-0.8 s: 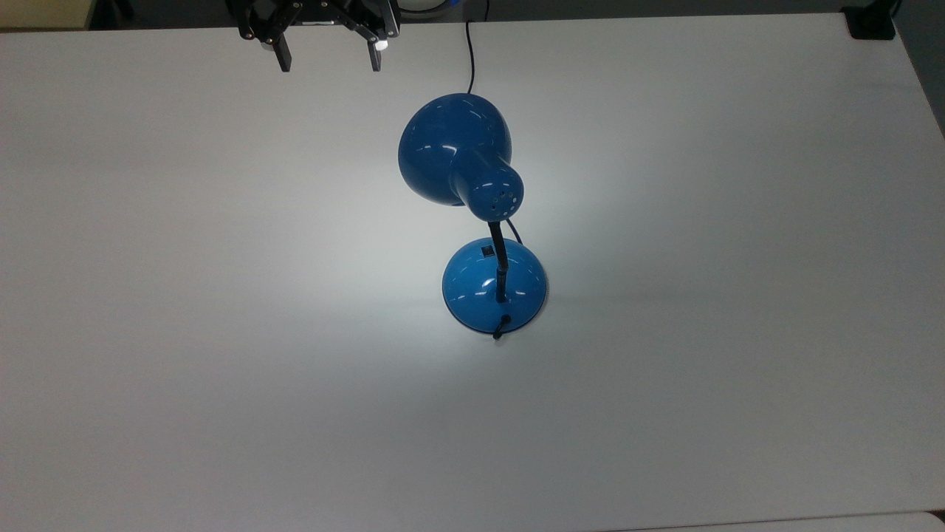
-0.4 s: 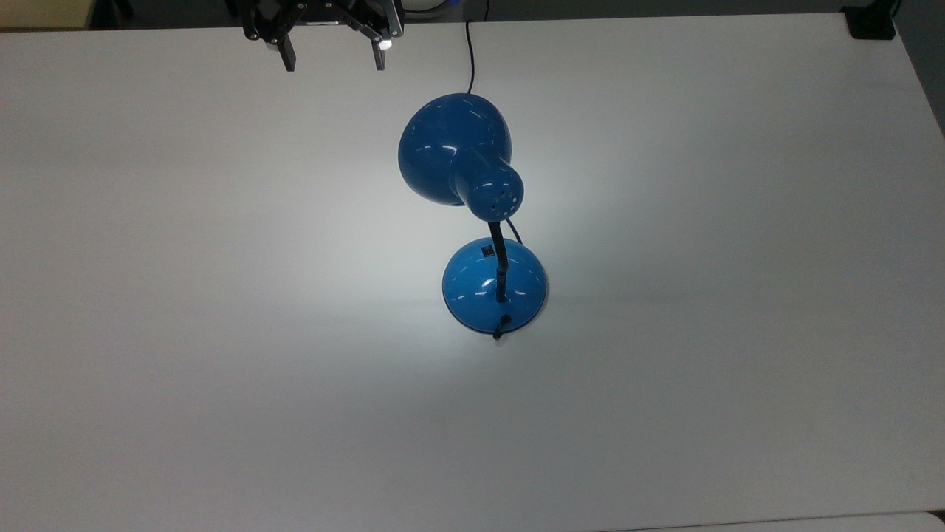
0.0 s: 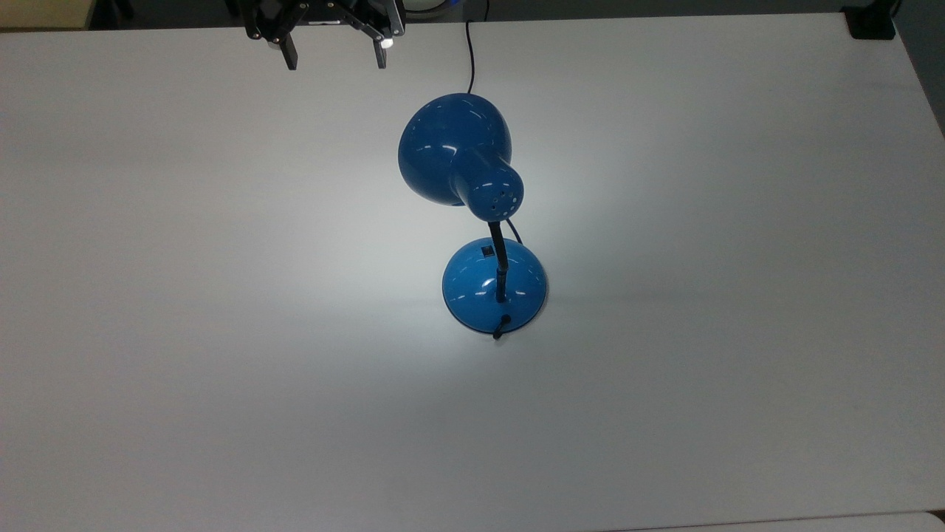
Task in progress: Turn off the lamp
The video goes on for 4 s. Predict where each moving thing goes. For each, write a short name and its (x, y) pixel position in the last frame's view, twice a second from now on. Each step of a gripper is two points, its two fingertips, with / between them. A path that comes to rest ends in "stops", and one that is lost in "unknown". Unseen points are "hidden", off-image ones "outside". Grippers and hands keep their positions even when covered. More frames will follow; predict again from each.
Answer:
black robot gripper: (292, 68)/(382, 66) (336, 84)/(413, 62) (414, 159)/(460, 137) (463, 216)/(472, 213) (480, 245)/(487, 244) (485, 255)/(493, 254) (476, 222)/(492, 219) (422, 151)/(466, 148) (374, 99)/(440, 96)

